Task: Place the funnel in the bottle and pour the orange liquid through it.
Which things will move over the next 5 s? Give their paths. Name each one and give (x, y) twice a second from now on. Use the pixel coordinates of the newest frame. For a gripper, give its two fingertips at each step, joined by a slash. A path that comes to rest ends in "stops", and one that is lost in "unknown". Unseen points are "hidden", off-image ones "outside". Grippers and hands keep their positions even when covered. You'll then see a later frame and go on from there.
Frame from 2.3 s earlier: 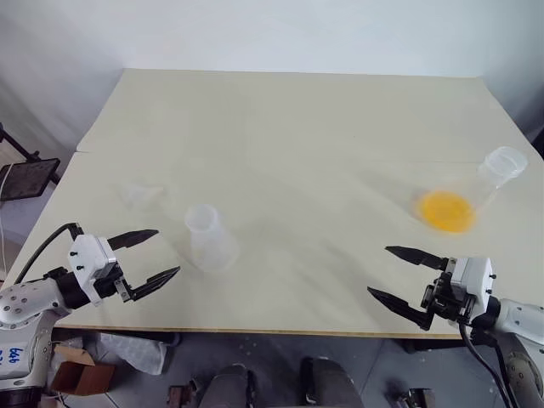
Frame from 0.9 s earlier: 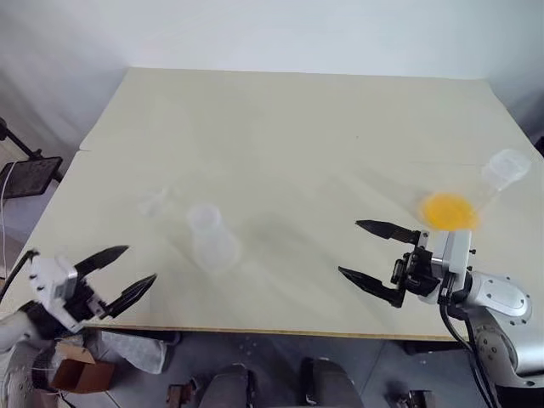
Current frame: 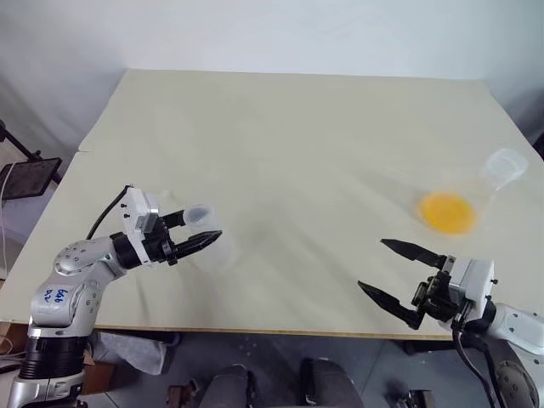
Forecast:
frosted conical plastic bottle: (212, 240) (275, 204) (321, 205) (328, 206) stops
small clear funnel: (153, 201) hidden (164, 201) (164, 201) (164, 201) (164, 201) (164, 201) (164, 201) (171, 198) (228, 176) (318, 140)
tall clear carafe: (474, 191) (489, 198) (485, 197) stops
left gripper: (210, 212)/(223, 231) (277, 176)/(288, 197) (332, 178)/(340, 202) (303, 186)/(314, 212) (254, 191)/(271, 220) (165, 219)/(194, 240) (91, 238)/(129, 249) (156, 193)/(188, 205) (171, 194)/(185, 199) (225, 175)/(231, 179) (306, 143)/(309, 149)
right gripper: (380, 241)/(357, 281) (407, 251)/(377, 285) (432, 268)/(392, 296) (420, 251)/(381, 281) (399, 226)/(365, 259) (377, 221)/(353, 259) (358, 229)/(344, 273) (359, 230)/(343, 273) (362, 234)/(344, 275) (384, 239)/(360, 277) (418, 246)/(385, 279)

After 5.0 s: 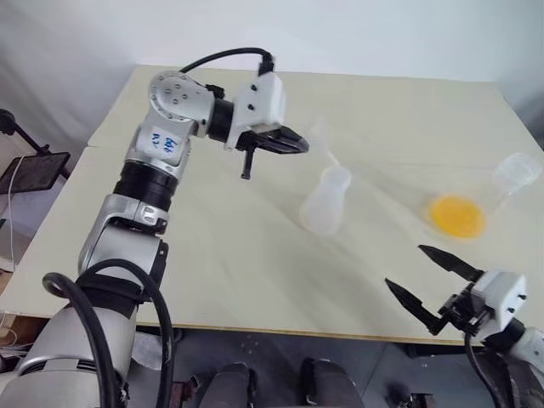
small clear funnel: (318, 140) (329, 155) (340, 164) (339, 167) (335, 167) stops
tall clear carafe: (484, 196) (484, 196) (484, 196) (484, 196) (480, 194) (477, 193) (477, 193) (477, 193) (473, 186) (432, 175) (410, 158)
left gripper: (306, 143)/(309, 149) (324, 149)/(320, 166) (342, 147)/(331, 178) (300, 151)/(295, 193) (245, 178)/(253, 217) (233, 194)/(245, 232) (233, 201)/(247, 239) (232, 201)/(247, 239) (232, 199)/(246, 239) (232, 196)/(246, 237) (235, 196)/(248, 236)
right gripper: (418, 246)/(385, 279) (427, 243)/(389, 274) (426, 240)/(387, 271) (460, 235)/(413, 259) (519, 249)/(479, 265) (542, 225)/(500, 231) (532, 189)/(483, 187) (522, 174)/(480, 171) (516, 163)/(474, 158) (464, 146)/(421, 152) (425, 119)/(385, 143)

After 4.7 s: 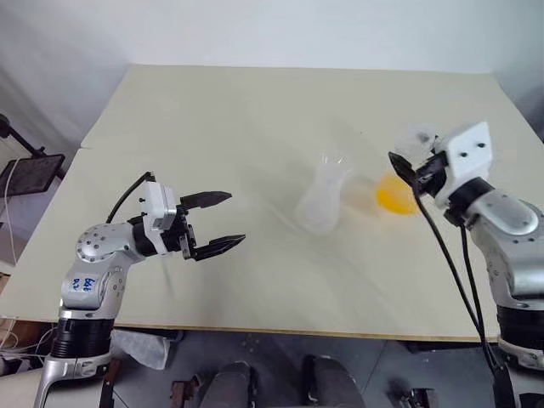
tall clear carafe: (407, 171) (411, 149) (414, 127) (402, 122) (396, 125) (397, 119) (403, 115) (409, 110) (412, 105) (414, 101) (414, 100)
left gripper: (232, 195)/(246, 235) (237, 195)/(250, 235) (242, 190)/(257, 230) (245, 190)/(260, 229) (249, 187)/(264, 227) (249, 187)/(264, 227) (251, 185)/(266, 225) stops
right gripper: (429, 136)/(388, 152) (418, 112)/(382, 140) (389, 107)/(369, 143) (371, 108)/(356, 145) (358, 119)/(348, 151) (354, 120)/(348, 153) (357, 120)/(353, 152) (359, 117)/(357, 150) (362, 114)/(359, 147) (363, 110)/(360, 143) (362, 109)/(360, 143)

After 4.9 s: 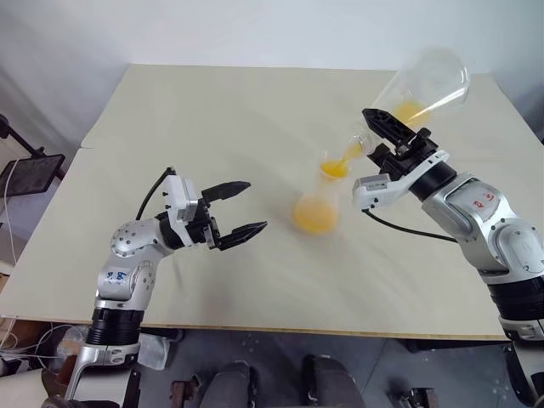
tall clear carafe: (414, 100) (416, 97) (419, 92) (418, 90) (419, 88) (419, 88) (411, 100) (453, 130) (479, 184) stops
right gripper: (362, 110)/(360, 143) (362, 108)/(360, 141) (365, 105)/(363, 139) (363, 105)/(362, 139) (364, 104)/(363, 138) (365, 104)/(364, 138) (365, 104)/(357, 138) (438, 108)/(470, 111) (484, 152)/(522, 149) (477, 153)/(527, 152) (492, 184)/(536, 178)

